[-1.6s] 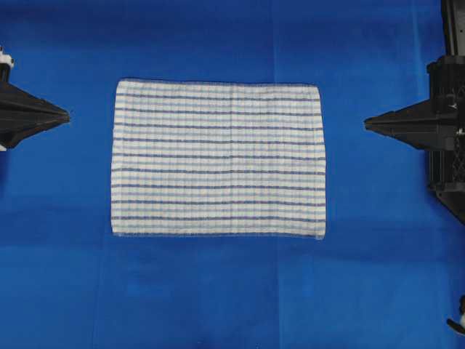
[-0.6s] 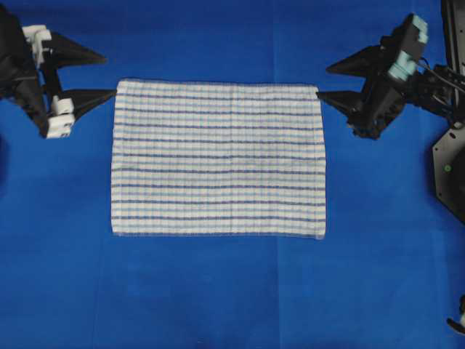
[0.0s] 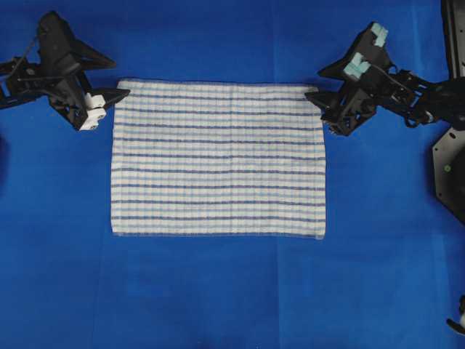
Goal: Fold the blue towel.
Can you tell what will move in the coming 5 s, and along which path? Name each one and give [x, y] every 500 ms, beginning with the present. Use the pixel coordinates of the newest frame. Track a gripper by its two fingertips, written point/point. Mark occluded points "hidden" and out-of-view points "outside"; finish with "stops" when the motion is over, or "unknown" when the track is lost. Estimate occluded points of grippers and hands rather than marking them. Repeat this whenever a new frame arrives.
blue-striped white towel: [219, 159] [219, 159] [219, 158] [219, 160] [219, 171] [219, 189] [219, 194] stops
robot's left gripper: [114, 64]/[129, 95] [125, 82]/[127, 85] [130, 80]/[132, 84] [135, 90]/[137, 94] [125, 125]/[126, 130] [117, 178]/[117, 183] [117, 191]/[116, 196] [125, 205]/[124, 210] [127, 186]/[118, 230] [124, 149]/[122, 187] [136, 143]/[137, 178]
robot's right gripper: [305, 94]/[323, 72] [307, 89]/[309, 86] [305, 87]/[307, 85] [307, 89]/[309, 87] [310, 128]/[312, 125] [320, 167]/[321, 164] [318, 189]/[319, 186] [313, 211]/[314, 208] [309, 234]/[312, 192] [303, 189]/[310, 150] [298, 173]/[309, 138]

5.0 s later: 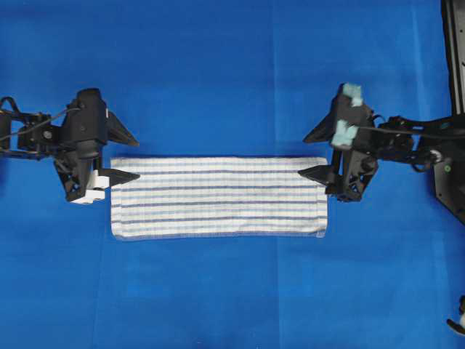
blue-striped white towel: [219, 196] [219, 196] [219, 196] [221, 193] [231, 173] [247, 144] [273, 131] [289, 132] [278, 139] [252, 150] [236, 151]
robot's left gripper: [136, 143]/[137, 178] [140, 159]/[140, 171] [140, 164]/[140, 168] [139, 171]/[138, 175] [155, 185]/[155, 189] [223, 202]/[223, 207] [275, 208]/[275, 212] [310, 212]/[311, 216] [285, 216]/[286, 220] [229, 223]/[229, 227] [223, 221]/[224, 229]
robot's right gripper: [298, 173]/[309, 138] [300, 171]/[307, 151] [302, 162]/[302, 160] [309, 164]/[309, 162] [302, 135]/[302, 133] [286, 72]/[287, 70] [282, 30]/[283, 28] [284, 27]/[285, 26] [267, 33]/[268, 31] [231, 42]/[232, 40] [216, 57]/[227, 29]

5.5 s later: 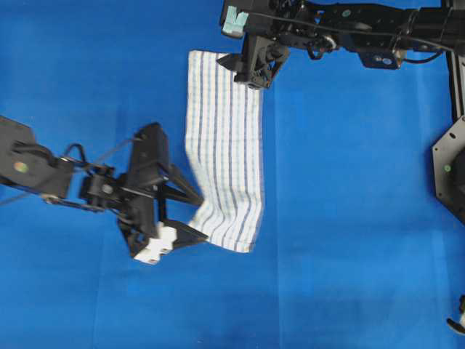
blue-striped white towel: [225, 151] [223, 152] [223, 152] [223, 152] [223, 152] [223, 152] [222, 150] [222, 147] [224, 133] [225, 143] [225, 164]
robot's left gripper: [203, 201]/[208, 242] [163, 172]/[167, 214] [158, 105]/[166, 148] [161, 81]/[172, 123] [176, 41]/[193, 79] [182, 38]/[201, 71] [193, 56]/[196, 63] [196, 57]/[198, 60] [197, 39]/[199, 43] [194, 57]/[196, 61] [191, 127]/[192, 132]
robot's right gripper: [214, 60]/[228, 21] [247, 69]/[261, 28] [283, 87]/[299, 48] [279, 97]/[294, 58] [257, 70]/[276, 37] [248, 70]/[268, 41] [253, 68]/[259, 59] [252, 63]/[254, 60] [253, 45]/[255, 42] [256, 56]/[258, 53] [260, 122]/[261, 118]

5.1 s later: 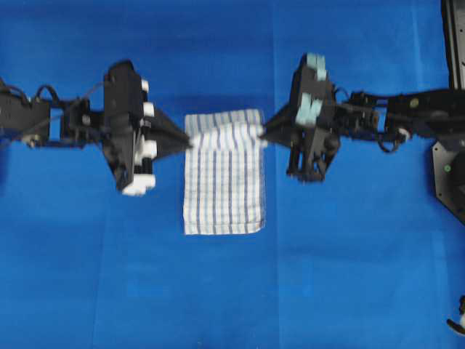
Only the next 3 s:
blue-striped white towel: [225, 169] [225, 179] [225, 182] stops
robot's left gripper: [193, 144]/[193, 149] [198, 200]/[198, 205] [191, 206]/[191, 211] [187, 197]/[186, 219] [167, 170]/[166, 210] [121, 143]/[117, 186] [70, 132]/[61, 176]
robot's right gripper: [259, 138]/[260, 134] [261, 177]/[261, 173] [260, 193]/[260, 189] [258, 205]/[262, 179] [263, 210]/[266, 168] [314, 173]/[314, 125] [366, 170]/[363, 121]

